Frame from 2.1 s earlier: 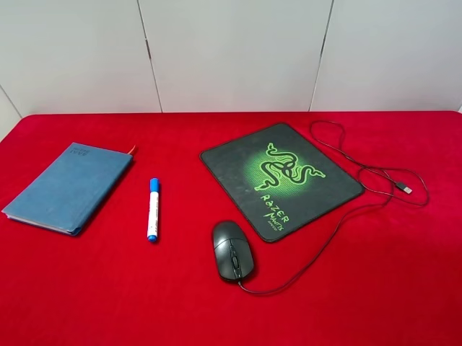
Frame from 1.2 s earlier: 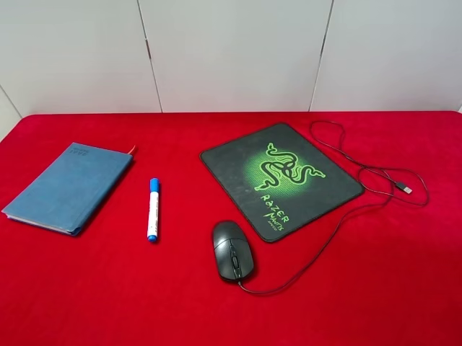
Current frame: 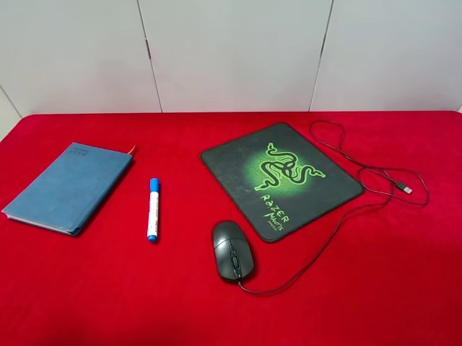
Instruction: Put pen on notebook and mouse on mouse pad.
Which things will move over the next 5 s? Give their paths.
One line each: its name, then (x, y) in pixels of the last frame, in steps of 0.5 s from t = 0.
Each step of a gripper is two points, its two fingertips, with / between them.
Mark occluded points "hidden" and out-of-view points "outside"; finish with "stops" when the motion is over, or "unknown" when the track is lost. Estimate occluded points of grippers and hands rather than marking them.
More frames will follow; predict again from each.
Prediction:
white marker pen with blue cap: (153, 210) (153, 210) (153, 210) (153, 210) (153, 210) (153, 210) (153, 210) (150, 210) (149, 212) (144, 208) (115, 188)
left gripper: outside (24, 192)/(77, 195) (72, 204)/(137, 207) (103, 209)/(162, 211) (123, 211)/(178, 213) (127, 215)/(177, 218) (133, 216)/(168, 219) (141, 219)/(156, 220) (141, 221)/(154, 222) (133, 218)/(147, 220) (103, 199)/(118, 201)

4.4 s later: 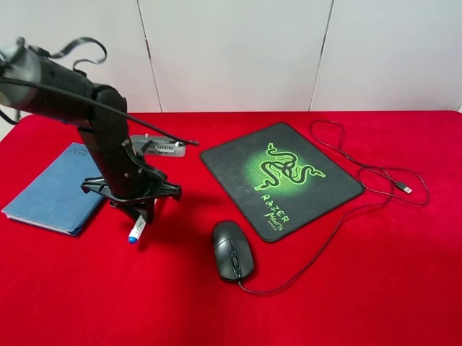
white marker pen with blue cap: (147, 210) (119, 190) (87, 173) (49, 166) (35, 159) (48, 170) (58, 177) (69, 185) stops
left gripper: (136, 221)/(150, 222) (107, 201)/(121, 203) (74, 185)/(89, 187) (36, 178)/(52, 179) (23, 171)/(39, 172) (38, 179)/(52, 180) (36, 183)/(64, 186) (35, 187)/(75, 191) (24, 178)/(79, 184) (11, 150)/(54, 152) (2, 108)/(13, 107)

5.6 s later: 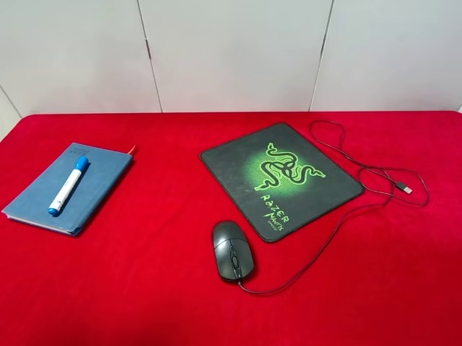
right gripper: outside outside outside outside outside outside outside outside (392, 176)/(398, 166) (306, 222)/(333, 205) (253, 249)/(303, 221)

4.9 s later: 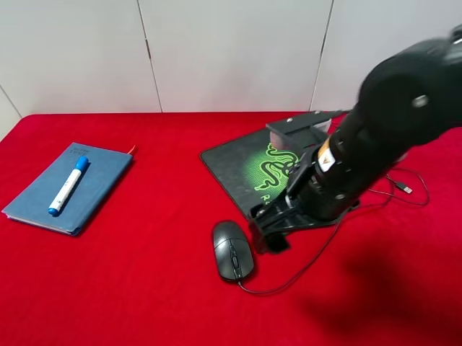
black wired computer mouse: (233, 250) (233, 250) (233, 250) (233, 250) (234, 250) (239, 247) (259, 230) (278, 212) (293, 185) (288, 164) (284, 166)
right gripper: (258, 250)/(307, 220) (224, 243)/(281, 225) (207, 235)/(262, 222) (201, 243)/(259, 237) (204, 249)/(258, 243) (218, 245)/(256, 240) (237, 228)/(275, 223) (255, 211)/(294, 206) (271, 183)/(308, 178) (267, 164)/(301, 158) (264, 166)/(296, 159)

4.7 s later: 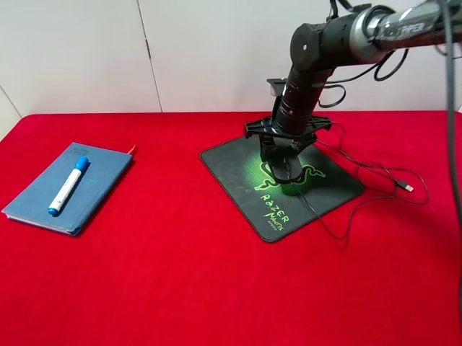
black wired computer mouse: (284, 160) (284, 169) stops
right gripper: (264, 161)/(297, 154) (263, 168)/(296, 160) (262, 151)/(302, 143) (262, 134)/(308, 126) (261, 107)/(315, 99) (284, 123)/(343, 110) (328, 175)/(389, 153) (381, 209)/(431, 183) (430, 225)/(461, 198) outside outside

